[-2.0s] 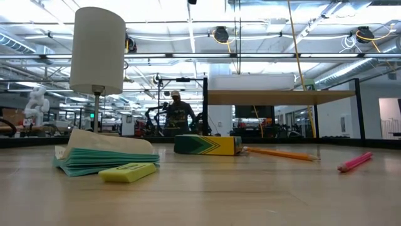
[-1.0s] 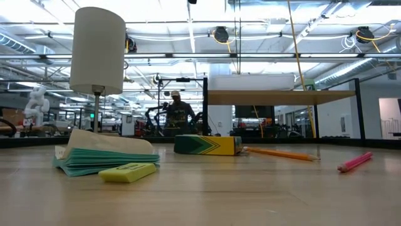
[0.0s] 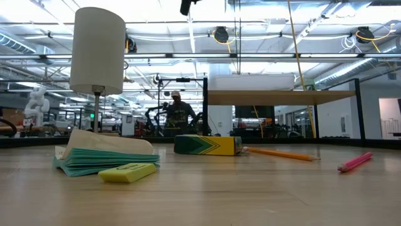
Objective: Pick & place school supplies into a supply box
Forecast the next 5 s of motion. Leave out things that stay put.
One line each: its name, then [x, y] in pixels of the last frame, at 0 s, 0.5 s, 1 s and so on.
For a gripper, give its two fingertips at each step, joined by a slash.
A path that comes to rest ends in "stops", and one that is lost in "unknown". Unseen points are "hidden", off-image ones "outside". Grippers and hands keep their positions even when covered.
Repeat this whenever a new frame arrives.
black pen: hidden hidden [248, 1] [242, 35] [247, 56] [252, 75] hidden hidden hidden hidden hidden
robot's left gripper: outside [215, 4]/outside [213, 7]/outside [213, 7]/outside [213, 7]/outside [213, 7]/outside [213, 7]/outside [213, 7]/outside [213, 7]/outside [213, 6]/outside outside
robot's right gripper: outside outside outside [240, 34]/[240, 36] [245, 56]/[245, 57] [251, 74]/[251, 75] [257, 87]/[258, 88] [257, 87]/[259, 88] [257, 71]/[262, 73] [275, 37]/[280, 43] [295, 4]/[297, 16]

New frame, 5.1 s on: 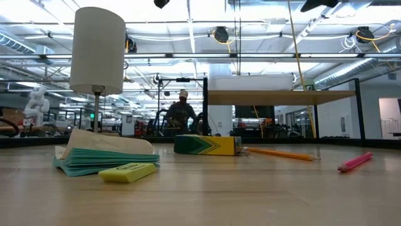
robot's right gripper: outside/[302, 12] outside outside outside [377, 30]/[342, 46] [372, 85]/[335, 91] [388, 115]/[346, 116] [389, 136]/[350, 134] [385, 148]/[364, 146] [381, 153]/[371, 152] [379, 153]/[374, 153]

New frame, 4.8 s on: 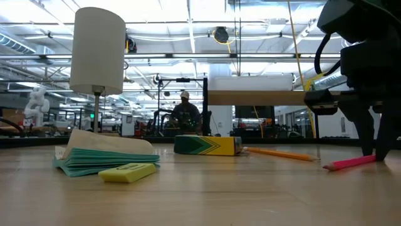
pink pencil: [353, 162] [346, 160] [325, 97] [320, 55] [315, 25] [315, 12] [310, 9] [298, 9] [294, 6] [290, 1] hidden
robot's left gripper: outside outside outside outside outside outside [254, 25]/[265, 2] [256, 23]/[263, 11] [260, 16]/[263, 11] [262, 7]/[263, 4] outside
robot's right gripper: [379, 153]/[374, 153] [376, 147]/[371, 147] [361, 99]/[357, 100] [347, 34]/[345, 36] [345, 4]/[344, 6] [351, 2]/[350, 5] outside/[338, 2] outside/[331, 2] outside outside outside

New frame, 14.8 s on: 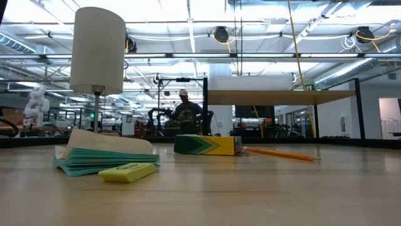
pink pencil: hidden hidden [259, 23] [255, 51] [255, 62] [254, 74] [254, 87] stops
robot's left gripper: outside outside [233, 6]/[233, 5] [235, 44]/[236, 43] [239, 56]/[240, 55] [240, 63]/[241, 62] [237, 70]/[243, 62] [234, 54]/[240, 46] [205, 21]/[208, 17] [203, 0]/outside outside
robot's right gripper: outside outside outside outside outside outside outside outside outside [249, 20]/[254, 28] [248, 57]/[250, 59]

